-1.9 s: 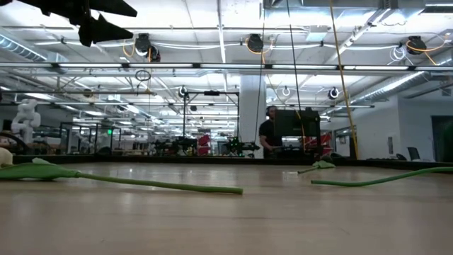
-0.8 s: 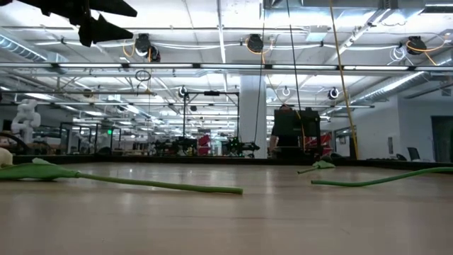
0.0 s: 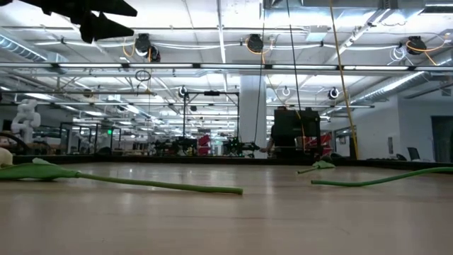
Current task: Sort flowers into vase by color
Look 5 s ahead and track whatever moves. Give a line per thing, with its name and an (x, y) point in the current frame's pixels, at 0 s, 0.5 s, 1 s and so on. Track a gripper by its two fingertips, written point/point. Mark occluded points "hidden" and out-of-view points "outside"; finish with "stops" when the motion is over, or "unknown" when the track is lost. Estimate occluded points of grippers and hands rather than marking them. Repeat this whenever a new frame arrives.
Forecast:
flower with dark green stem: hidden hidden hidden hidden hidden hidden hidden hidden (154, 11) (137, 21) (142, 25)
robot's left gripper: (133, 33)/(136, 15) (135, 26)/(137, 7) outside outside outside outside outside outside outside outside outside

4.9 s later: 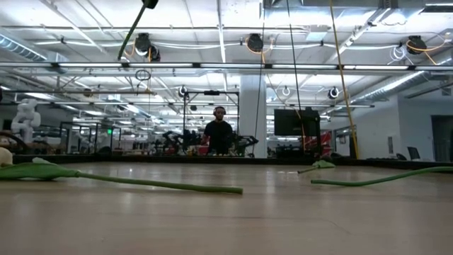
flower with dark green stem: (134, 25) (173, 24) (220, 16) (256, 5) hidden hidden hidden hidden hidden hidden hidden

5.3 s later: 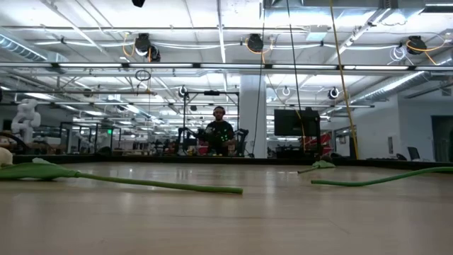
robot's left gripper: outside outside outside outside outside outside outside outside outside outside (162, 12)/outside
robot's right gripper: outside outside outside outside outside outside outside outside outside outside (248, 82)/(263, 91)

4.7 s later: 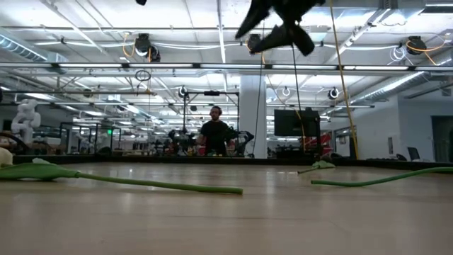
peach flower with green stem: (117, 178) (117, 178) (117, 178) (117, 178) (117, 178) (120, 176) (154, 156) (222, 93) (274, 38) (290, 27) hidden
robot's left gripper: outside (162, 17)/(158, 3) (161, 24)/(162, 10) (161, 24)/(163, 9) (158, 24)/(159, 9) (138, 22)/(136, 8) (122, 2)/outside outside outside outside outside
robot's right gripper: (237, 38)/(250, 51) (246, 88)/(260, 97) (235, 112)/(244, 119) (160, 79)/(165, 91) (59, 109)/(84, 121) (30, 177)/(68, 176) (109, 173)/(110, 172) (225, 54)/(225, 54) (211, 40)/(211, 40) outside outside

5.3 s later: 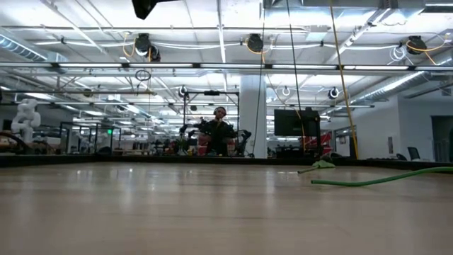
robot's left gripper: outside outside outside (150, 22)/(146, 3) (129, 49)/(120, 36) (111, 44)/(95, 27) (112, 63)/(98, 50) stops

